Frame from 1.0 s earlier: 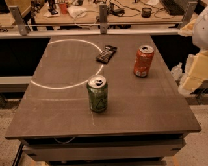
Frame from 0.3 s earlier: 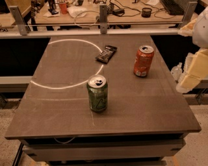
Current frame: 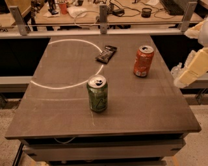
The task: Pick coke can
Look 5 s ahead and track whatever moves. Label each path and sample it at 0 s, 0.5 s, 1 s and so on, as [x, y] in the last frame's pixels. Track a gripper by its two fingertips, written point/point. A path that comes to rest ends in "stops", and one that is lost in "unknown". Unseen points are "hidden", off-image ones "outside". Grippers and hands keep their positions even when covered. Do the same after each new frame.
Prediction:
red coke can: [144, 61] [144, 61] [144, 61] [144, 61] [144, 61] [144, 61] [144, 61] [143, 61] [142, 60] [146, 56] [155, 46]
white gripper with yellow fingers: [176, 84]/[186, 33] [167, 79]/[185, 38] [157, 76]/[180, 41] [151, 77]/[174, 47] [146, 78]/[167, 53] [141, 73]/[161, 50] [137, 70]/[157, 47] [134, 67]/[152, 48] [131, 63]/[146, 52] [135, 59]/[148, 49] [144, 49]/[158, 38]

